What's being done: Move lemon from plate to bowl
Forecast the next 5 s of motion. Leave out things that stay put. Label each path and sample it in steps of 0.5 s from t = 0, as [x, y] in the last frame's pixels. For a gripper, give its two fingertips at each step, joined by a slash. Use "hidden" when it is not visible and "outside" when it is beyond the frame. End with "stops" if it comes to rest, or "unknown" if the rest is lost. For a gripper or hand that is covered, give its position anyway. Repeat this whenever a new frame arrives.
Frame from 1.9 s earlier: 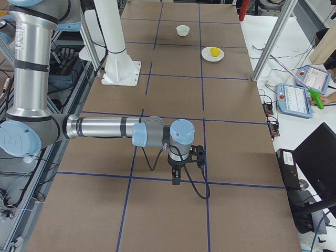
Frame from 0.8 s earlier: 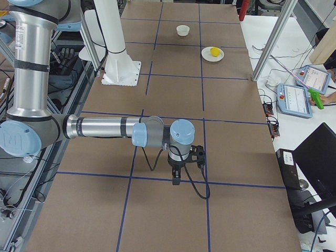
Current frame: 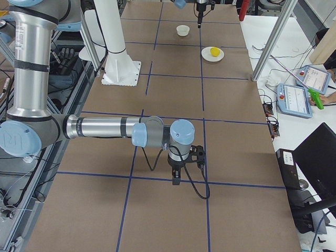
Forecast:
yellow lemon: [215, 51] [215, 51] [215, 51] [215, 51] [215, 51] [215, 51] [215, 51] [217, 49] [219, 45] [208, 31] [196, 23]
right gripper: [199, 28]/[200, 24] [205, 37]/[206, 33] [211, 47]/[212, 43] [214, 52]/[215, 47] [216, 53]/[216, 49] [216, 54]/[216, 50] [215, 55]/[215, 52] [217, 53]/[217, 49] [218, 50]/[218, 46] [208, 35]/[208, 31] [196, 28]/[196, 24]

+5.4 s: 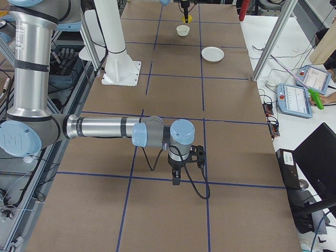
yellow lemon: [187, 19] [185, 22] [184, 26] [183, 29] stops
right gripper: [186, 23]/[187, 19] [185, 26]/[185, 22] [183, 28]/[183, 25] [183, 28]/[184, 25] [186, 19]/[187, 16] [190, 9]/[190, 5] outside outside outside outside outside

